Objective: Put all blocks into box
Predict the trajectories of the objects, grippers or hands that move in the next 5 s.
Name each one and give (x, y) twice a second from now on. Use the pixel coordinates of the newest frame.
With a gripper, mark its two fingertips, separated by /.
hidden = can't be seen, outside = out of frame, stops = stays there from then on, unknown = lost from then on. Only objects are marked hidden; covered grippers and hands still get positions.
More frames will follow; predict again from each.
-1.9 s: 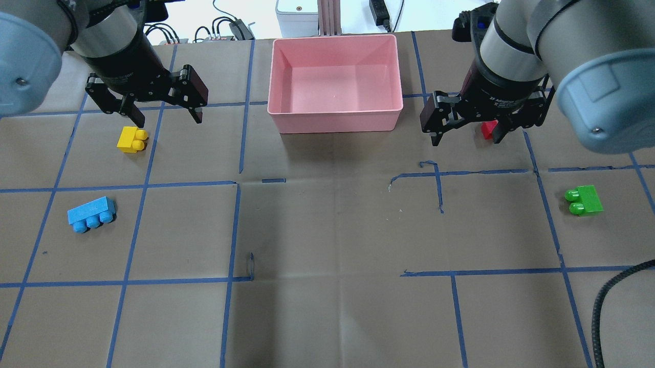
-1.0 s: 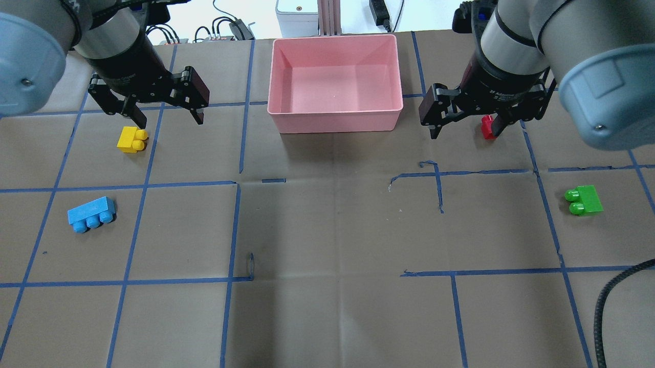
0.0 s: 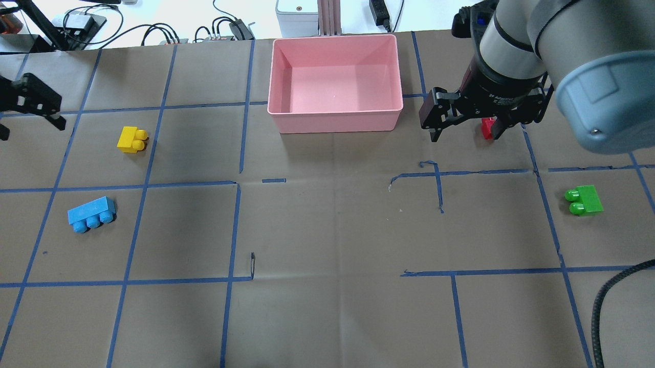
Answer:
green block: (583, 200) (583, 200) (583, 200) (583, 200) (583, 200) (583, 200) (583, 200) (583, 200) (584, 200) (604, 182) (623, 164)
robot's left gripper: (16, 137)/(68, 128) outside/(14, 160) outside/(9, 180) outside (21, 159)/(13, 197) (57, 176)/(53, 212) (76, 186)/(75, 219) (86, 195)/(86, 226) (93, 198)/(94, 229) (97, 200)/(99, 230) (99, 203)/(101, 228)
robot's right gripper: (435, 137)/(491, 135) (461, 132)/(515, 127) (528, 125)/(579, 115) (567, 138)/(615, 129) (584, 163)/(628, 154) (581, 173)/(621, 167) (569, 180)/(607, 174) (566, 194)/(603, 189) (565, 200)/(601, 195) (568, 205)/(601, 200) (590, 204)/(615, 199)

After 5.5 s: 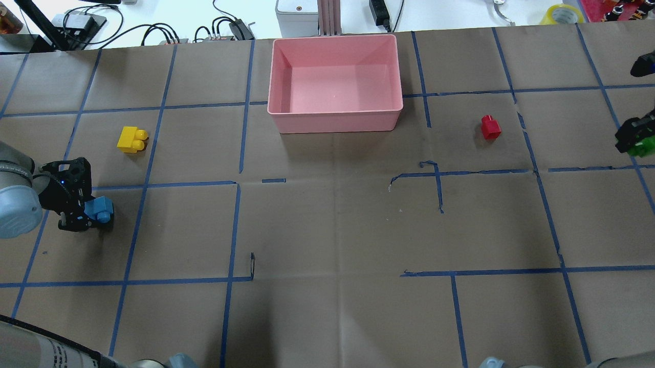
green block: (644, 145) (544, 118) (443, 91) (356, 75) (345, 110) (360, 109) stops
long blue block: (91, 214) (66, 183) (40, 153) (27, 125) (84, 103) (162, 69) (242, 43) (293, 64) (294, 75) (296, 86) (297, 94)
small red block: (490, 128) (490, 128) (490, 128) (490, 128) (490, 128) (490, 128) (490, 128) (490, 128) (490, 128) (490, 128) (479, 119)
robot's left gripper: (97, 204)/(98, 224) (67, 183)/(70, 203) (23, 148)/(30, 168) (27, 118)/(47, 130) (81, 96)/(107, 98) (151, 64)/(178, 60) (232, 39)/(258, 33) (281, 62)/(305, 57) (290, 74)/(312, 69) (282, 67)/(314, 60) (248, 39)/(287, 28)
robot's right gripper: (619, 152)/(647, 144) (539, 86)/(569, 79) (408, 63)/(434, 63) (344, 76)/(368, 82) (324, 80)/(358, 90) (363, 71)/(401, 76) (444, 71)/(480, 67) (481, 94)/(514, 89) (481, 121)/(512, 116) (479, 137)/(503, 133) (486, 133)/(499, 131)

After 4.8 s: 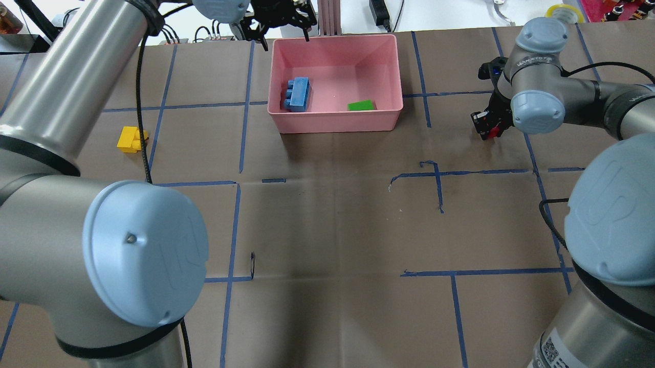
small red block: (490, 128) (454, 100) (418, 72) (384, 54) (354, 68) (325, 81) (319, 84) stops
yellow block: (132, 140) (132, 140) (132, 140) (132, 140) (132, 140) (132, 140) (132, 140) (132, 140) (131, 140) (123, 135) (97, 113)
robot's left gripper: (265, 48)/(302, 39) (200, 30)/(243, 19) (107, 44)/(151, 39) (47, 75)/(87, 74) (61, 101)/(97, 103) (92, 117)/(123, 118) (113, 129)/(142, 130) (119, 137)/(147, 138) (124, 140)/(146, 141) (121, 139)/(139, 140) (92, 116)/(112, 117)
robot's right gripper: (485, 137)/(497, 134) (495, 112)/(508, 109) (465, 67)/(480, 65) (363, 59)/(376, 62) (324, 53)/(340, 60) (320, 44)/(353, 57) (360, 47)/(399, 50) (398, 62)/(444, 58) (420, 117)/(469, 112) (420, 139)/(472, 135) (429, 136)/(485, 132)

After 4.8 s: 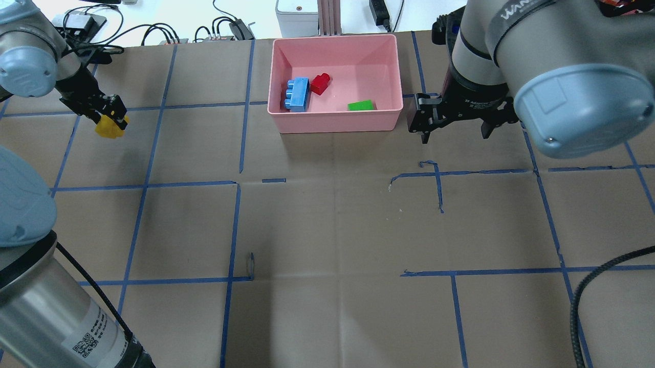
yellow block: (111, 125) (83, 86) (119, 53) (224, 44) (281, 58) (293, 75) (289, 90) stops
robot's left gripper: (104, 126)/(124, 127) (65, 89)/(89, 90) (108, 51)/(136, 50) (218, 47)/(245, 41) (278, 61)/(301, 54) (286, 76)/(308, 70) (279, 72)/(311, 63) (246, 54)/(285, 46) (177, 80)/(223, 79) (151, 108)/(202, 108) (147, 108)/(199, 108)
robot's right gripper: (426, 138)/(481, 134) (435, 129)/(494, 126) (439, 133)/(498, 130) (439, 136)/(497, 133) (438, 137)/(496, 134) (437, 138)/(495, 134) (437, 138)/(494, 135) (438, 141)/(495, 137) (436, 142)/(493, 139) (434, 146)/(490, 143) (426, 149)/(482, 147)

